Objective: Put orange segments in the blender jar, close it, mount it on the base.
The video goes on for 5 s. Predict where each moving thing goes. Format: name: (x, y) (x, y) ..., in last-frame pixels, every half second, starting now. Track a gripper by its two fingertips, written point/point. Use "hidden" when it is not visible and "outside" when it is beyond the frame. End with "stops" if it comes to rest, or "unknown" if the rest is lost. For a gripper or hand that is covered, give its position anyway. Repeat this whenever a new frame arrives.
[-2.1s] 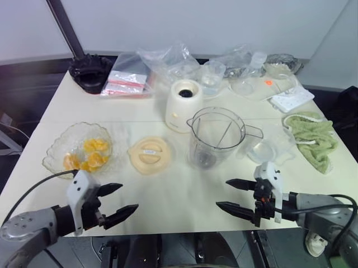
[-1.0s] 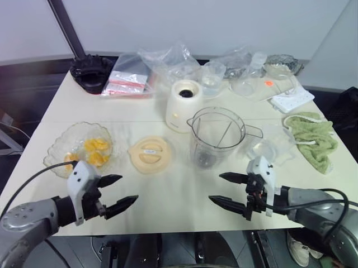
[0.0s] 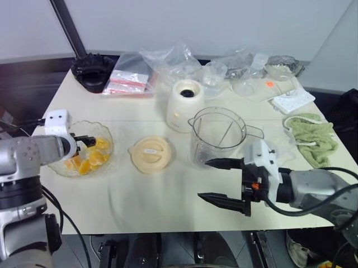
orange segment: (91, 145) (91, 145) (92, 145) (95, 145) (89, 142) (78, 127) (74, 116) (118, 110) (161, 104) (205, 106) (206, 124)
left gripper: (88, 137)/(96, 141) (91, 136)/(97, 141) (98, 139)/(105, 143) (100, 141)/(107, 147) (93, 136)/(98, 140) (82, 118)/(85, 122) (82, 108)/(84, 111) (125, 102)/(128, 106) (168, 96)/(172, 101) (214, 98)/(217, 105) (198, 98)/(200, 111)
right gripper: (205, 163)/(197, 194) (210, 160)/(201, 188) (214, 150)/(202, 175) (215, 147)/(201, 169) (212, 148)/(199, 171) (211, 149)/(198, 173) (216, 154)/(201, 174) (229, 156)/(211, 173) (243, 159)/(221, 172) (262, 160)/(235, 168) (282, 166)/(253, 172)

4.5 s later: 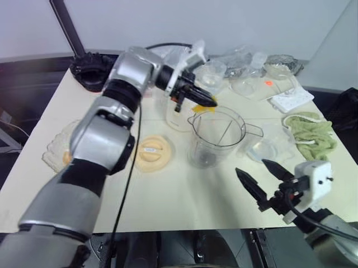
orange segment: (205, 106) (206, 124) (208, 143) (209, 150) stops
clear plastic measuring cup: (270, 145) (270, 145) (270, 145) (270, 145) (270, 145) (270, 145) (269, 145) (270, 143) (267, 116) (265, 88) (258, 83)
left gripper: (214, 98)/(217, 105) (198, 98)/(200, 111) (182, 98)/(183, 117) (169, 118)/(169, 142) (164, 131)/(168, 157) (158, 137)/(164, 162) (153, 137)/(160, 162) (146, 135)/(154, 159) (143, 126)/(151, 149) (140, 117)/(148, 140) (141, 117)/(149, 140)
right gripper: (262, 160)/(235, 168) (282, 166)/(253, 172) (302, 173)/(271, 175) (314, 171)/(283, 170) (305, 158)/(280, 159) (300, 151)/(280, 152) (294, 147)/(282, 148) (289, 142)/(284, 143) (285, 108)/(279, 110) (281, 75)/(275, 77) (280, 66)/(275, 69)

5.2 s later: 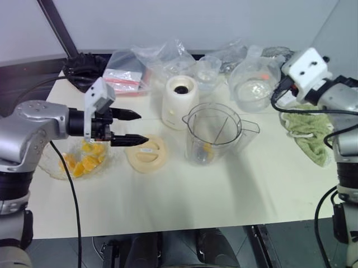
clear plastic measuring cup: (256, 83) (252, 88) (248, 94) (248, 92) (274, 77) (297, 102) (291, 141) (286, 138) (286, 142) (288, 145) (292, 148)
left gripper: (142, 117)/(149, 140) (143, 117)/(150, 140) (144, 118)/(151, 141) (144, 118)/(152, 141) (147, 116)/(154, 138) (151, 114)/(158, 136) (153, 114)/(160, 136) (151, 116)/(159, 137) (151, 115)/(159, 136) (150, 114)/(159, 133) (145, 111)/(155, 126)
right gripper: (281, 66)/(277, 69) (276, 66)/(272, 70) (270, 67)/(266, 72) (272, 68)/(268, 73) (293, 68)/(289, 71) (313, 104)/(308, 106) (307, 143)/(301, 145) (316, 142)/(299, 144) (313, 154)/(293, 157) (311, 166)/(287, 169) (307, 181)/(278, 185)

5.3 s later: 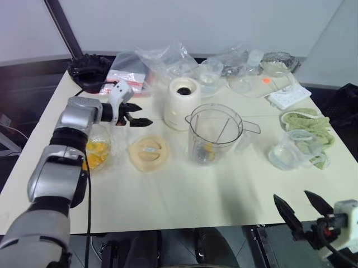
clear plastic measuring cup: (295, 150) (298, 151) (302, 153) stops
beige blender lid: (149, 153) (151, 153) (153, 152) (155, 152) (155, 138) (162, 83) (187, 97) (211, 111) (226, 119) (229, 121) (223, 126)
clear blender jar: (214, 135) (216, 135) (219, 135) stops
left gripper: (142, 109)/(153, 122) (144, 121)/(151, 138) (151, 130)/(155, 148) (158, 140)/(157, 157) (158, 131)/(159, 140) (163, 74)/(164, 84) (189, 89)/(189, 99) (216, 104)/(214, 114) (231, 112)/(229, 121) (234, 113)/(233, 123) (229, 120)/(227, 130)
right gripper: (304, 190)/(274, 194) (277, 180)/(250, 191) (254, 173)/(232, 189) (241, 167)/(221, 186) (249, 164)/(227, 181) (258, 166)/(236, 178) (261, 163)/(237, 173) (264, 161)/(239, 168) (266, 159)/(239, 165) (264, 159)/(237, 165) (270, 153)/(241, 158)

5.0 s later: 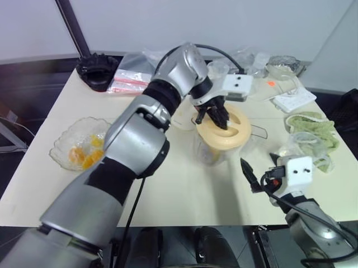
orange segment: (215, 151) (213, 151) (212, 151) (211, 151) (211, 151) (214, 153) (216, 155) (215, 153) (214, 150) (223, 130) (230, 68)
beige blender lid: (223, 126) (221, 125) (219, 124) (218, 124) (216, 126) (219, 127) (221, 128) (219, 125) (216, 122) (233, 93) (246, 8)
clear blender jar: (221, 136) (219, 135) (217, 135) (216, 135) (215, 136) (217, 138) (219, 140) (218, 137) (216, 135) (229, 112) (238, 46)
left gripper: (229, 120)/(227, 130) (225, 118)/(224, 127) (223, 117)/(223, 126) (222, 117)/(222, 126) (221, 119)/(219, 128) (223, 118)/(223, 128) (225, 120)/(225, 129) (223, 89)/(228, 102) (220, 58)/(230, 75) (167, 81)/(181, 92) (156, 110)/(170, 122)
right gripper: (270, 153)/(241, 158) (265, 142)/(237, 145) (256, 138)/(239, 140) (248, 136)/(241, 137) (246, 137)/(240, 138) (248, 138)/(241, 139) (249, 139)/(243, 141) (249, 135)/(242, 137) (248, 132)/(242, 133) (261, 109)/(255, 111) (277, 33)/(271, 36)

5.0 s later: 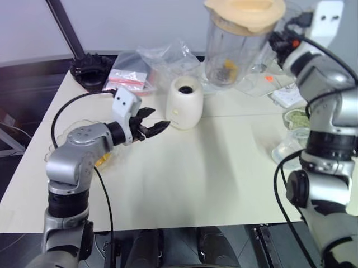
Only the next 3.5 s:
orange segment: (230, 68) (198, 59) (195, 70) (191, 77) (189, 82) stops
beige blender lid: (246, 8) (202, 1) (196, 12) (190, 21) (188, 28) stops
clear blender jar: (238, 46) (200, 37) (194, 48) (190, 55) (188, 60) stops
left gripper: (156, 110)/(170, 122) (134, 102)/(152, 113) (131, 103)/(149, 112) stops
right gripper: (277, 33)/(271, 36) (234, 21)/(228, 23) (227, 34)/(221, 36) (222, 42)/(216, 44) (221, 50)/(213, 52) (227, 56)/(213, 60) (233, 81)/(212, 88) (241, 102)/(218, 114)

